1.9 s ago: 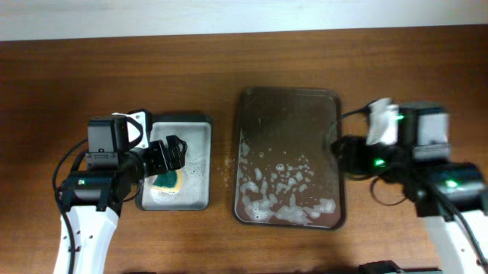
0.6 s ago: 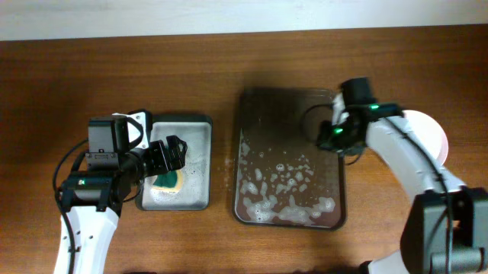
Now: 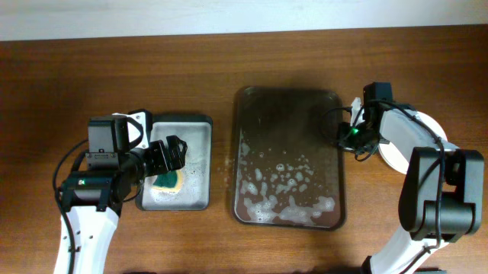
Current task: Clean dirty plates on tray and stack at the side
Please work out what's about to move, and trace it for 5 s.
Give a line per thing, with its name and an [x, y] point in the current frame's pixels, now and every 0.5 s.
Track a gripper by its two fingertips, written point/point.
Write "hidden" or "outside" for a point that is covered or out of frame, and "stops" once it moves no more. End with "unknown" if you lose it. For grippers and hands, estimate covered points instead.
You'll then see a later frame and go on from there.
robot's right gripper: [339, 146]/[343, 147] [329, 139]/[329, 139] [324, 134]/[334, 134] [223, 159]/[230, 158] [210, 165]/[210, 165] [210, 164]/[210, 164] [204, 163]/[213, 164] [249, 144]/[278, 133] [351, 203]/[398, 185] [337, 172]/[379, 167] [324, 173]/[361, 163]

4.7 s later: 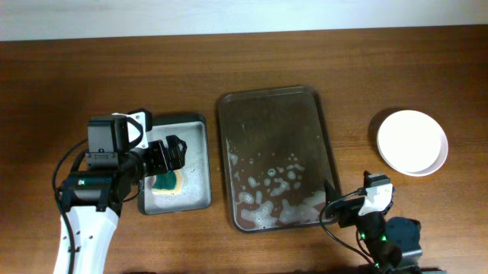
robot's left gripper: [149, 152]/[185, 144] [149, 152]/[185, 144] [149, 152]/[185, 144] [125, 136]/[172, 143] [129, 162]/[175, 171] [128, 166]/[172, 171] [131, 171]/[173, 176] stops
robot's right gripper: [327, 181]/[364, 173] [324, 173]/[361, 163] stops

